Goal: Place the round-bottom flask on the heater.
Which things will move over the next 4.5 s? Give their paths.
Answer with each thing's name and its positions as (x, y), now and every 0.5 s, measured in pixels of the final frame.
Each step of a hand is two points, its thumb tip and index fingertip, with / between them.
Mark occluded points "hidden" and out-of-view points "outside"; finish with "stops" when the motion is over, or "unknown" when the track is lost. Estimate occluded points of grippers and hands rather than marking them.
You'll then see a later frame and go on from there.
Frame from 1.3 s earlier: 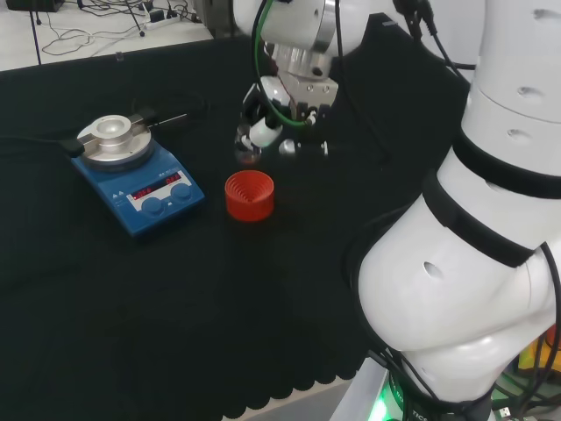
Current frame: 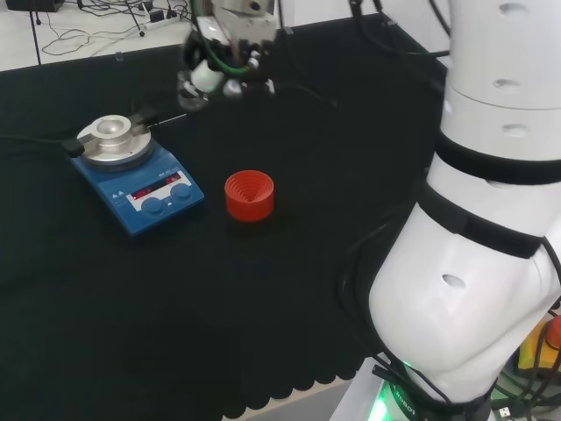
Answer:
clear glass round-bottom flask: (191, 93) (139, 92) (115, 103) (110, 110) (109, 113) (110, 114) stops
white and black robot hand: (191, 89)/(185, 73) (138, 89)/(132, 72) (115, 99)/(106, 83) (109, 105)/(100, 89) (108, 107)/(100, 91) stops

